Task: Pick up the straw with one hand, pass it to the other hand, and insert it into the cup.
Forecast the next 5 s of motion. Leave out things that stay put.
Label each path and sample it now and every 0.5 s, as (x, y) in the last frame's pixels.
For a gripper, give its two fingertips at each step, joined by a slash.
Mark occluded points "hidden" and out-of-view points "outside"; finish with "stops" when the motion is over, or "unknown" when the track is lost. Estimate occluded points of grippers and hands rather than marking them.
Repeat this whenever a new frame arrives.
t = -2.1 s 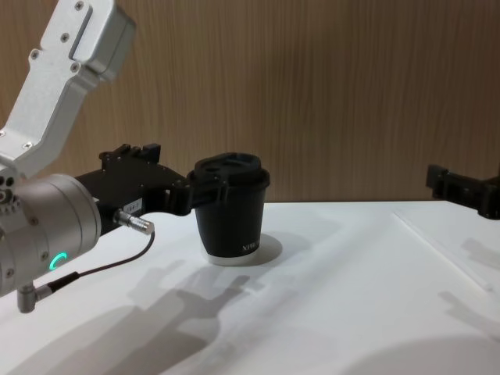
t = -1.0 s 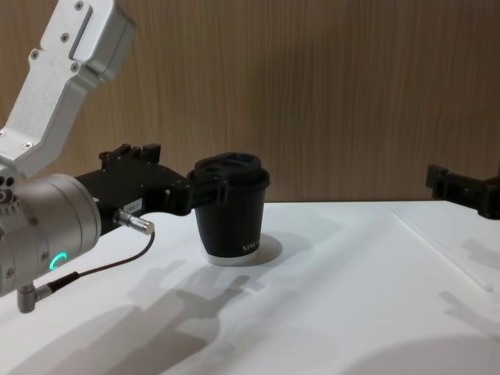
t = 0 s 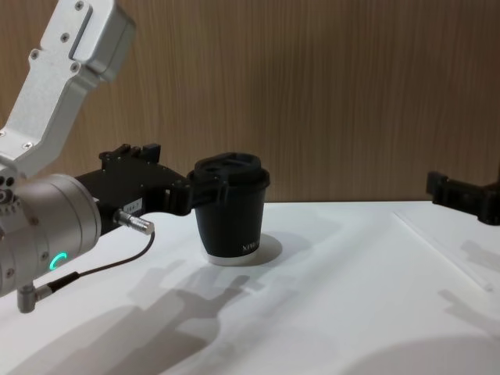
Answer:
white straw: (441, 250) (441, 250) (441, 250) (441, 250) (441, 250) (441, 250) (441, 250) (441, 250) (435, 242) (428, 235) (421, 227)
right gripper: (434, 184)/(498, 176) (430, 208)/(497, 195) (431, 224)/(496, 211) (435, 242)/(498, 230) (436, 259)/(498, 245) (434, 263)/(495, 249) (435, 272)/(495, 258) (436, 273)/(487, 261) (445, 267)/(483, 258) (455, 261)/(478, 254) (464, 255)/(473, 251)

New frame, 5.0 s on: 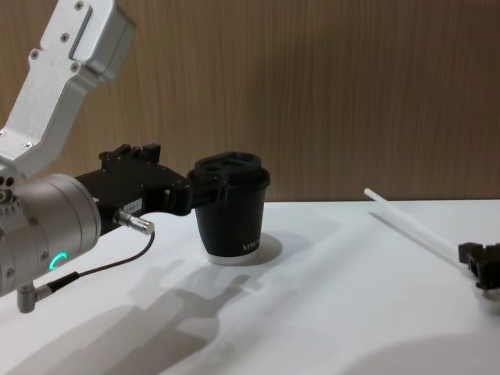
white straw: (421, 227) (411, 165) (385, 85) (380, 35) (390, 19) (395, 12) stops
left gripper: (222, 190)/(153, 153) (222, 190)/(153, 153) (222, 190)/(153, 153) (222, 188)/(154, 152) (232, 159)/(163, 130) (253, 100)/(185, 88) (270, 55)/(205, 58) outside outside outside outside
right gripper: (464, 255)/(473, 251) (462, 201)/(471, 196) (447, 129)/(455, 123) (425, 64)/(434, 57) (414, 32)/(423, 24) (410, 21)/(420, 12) stops

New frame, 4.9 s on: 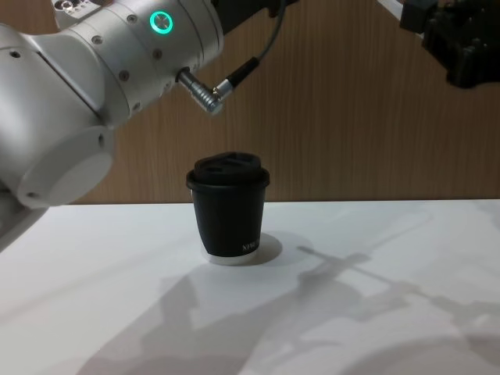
white straw: (397, 11) (397, 11) (398, 11) (397, 10) (396, 10) (370, 17) (329, 29) (287, 41) (247, 45) (212, 47) (199, 49)
right gripper: (409, 17)/(418, 9) (409, 17)/(418, 9) (409, 17)/(418, 9) (401, 19)/(419, 4) (389, 24)/(422, 1) (381, 28)/(426, 0) (378, 31)/(429, 0) (376, 33)/(432, 0) stops

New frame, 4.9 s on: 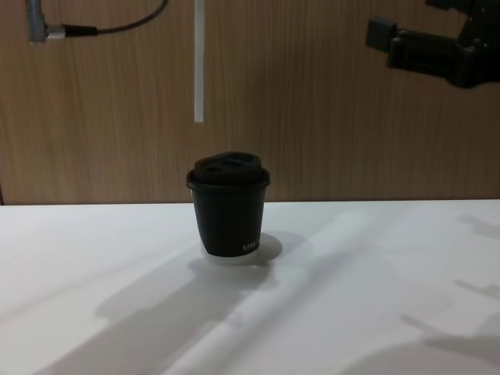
white straw: (199, 48) (198, 53) (196, 58) (200, 68) (206, 77) (212, 83) (214, 97) (212, 120) (206, 133) stops
left gripper: outside outside (198, 9)/(189, 9) (203, 23)/(194, 23) (210, 35)/(201, 35) (216, 42)/(206, 42) (224, 47)/(205, 47) (238, 53)/(192, 51) (252, 56)/(175, 54) (262, 59)/(164, 59) (267, 62)/(163, 65)
right gripper: (376, 34)/(433, 0) (376, 34)/(433, 0) (376, 34)/(433, 0) (376, 34)/(433, 0) (376, 34)/(433, 0) (376, 34)/(433, 0) (376, 34)/(433, 0) (376, 34)/(433, 0) (376, 33)/(433, 0) (368, 29)/(426, 0) (354, 25)/(413, 5)

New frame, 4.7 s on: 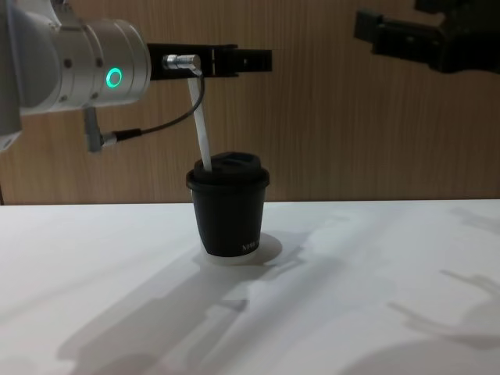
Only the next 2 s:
white straw: (202, 137) (205, 134) (207, 131) stops
left gripper: (266, 60)/(162, 63) (268, 63)/(164, 67) (271, 66)/(165, 71) stops
right gripper: (363, 26)/(422, 0) (347, 25)/(408, 8) (331, 25)/(393, 16) (317, 24)/(381, 23) (313, 25)/(378, 25)

